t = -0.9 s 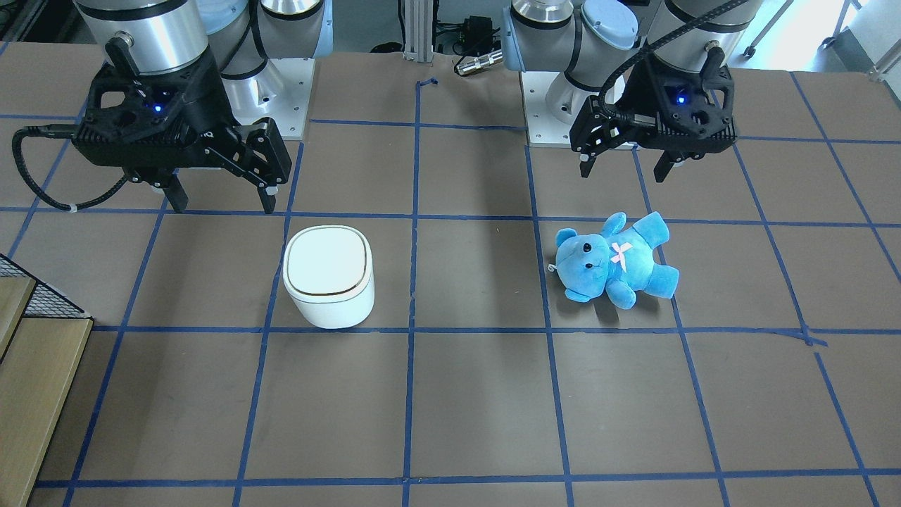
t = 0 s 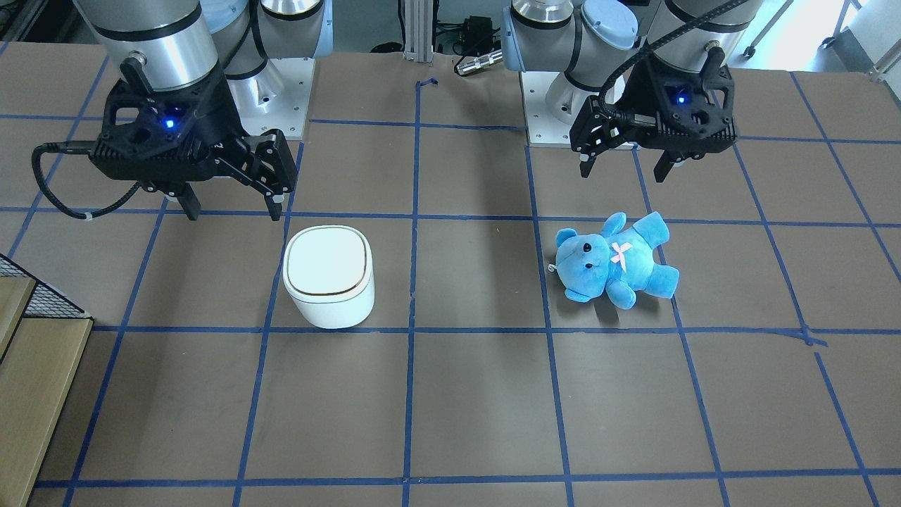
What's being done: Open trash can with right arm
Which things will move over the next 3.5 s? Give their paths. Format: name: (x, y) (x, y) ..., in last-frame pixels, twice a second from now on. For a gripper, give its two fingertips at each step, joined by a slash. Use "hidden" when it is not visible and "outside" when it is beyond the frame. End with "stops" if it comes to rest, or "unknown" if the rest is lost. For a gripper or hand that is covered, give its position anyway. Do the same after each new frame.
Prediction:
robot's right gripper: (275, 214)/(198, 213) (278, 234)/(258, 233) (285, 254)/(284, 254) (294, 265)/(294, 265) (298, 270)/(273, 271) (286, 233)/(212, 233) (268, 218)/(190, 216) (268, 217)/(190, 215)

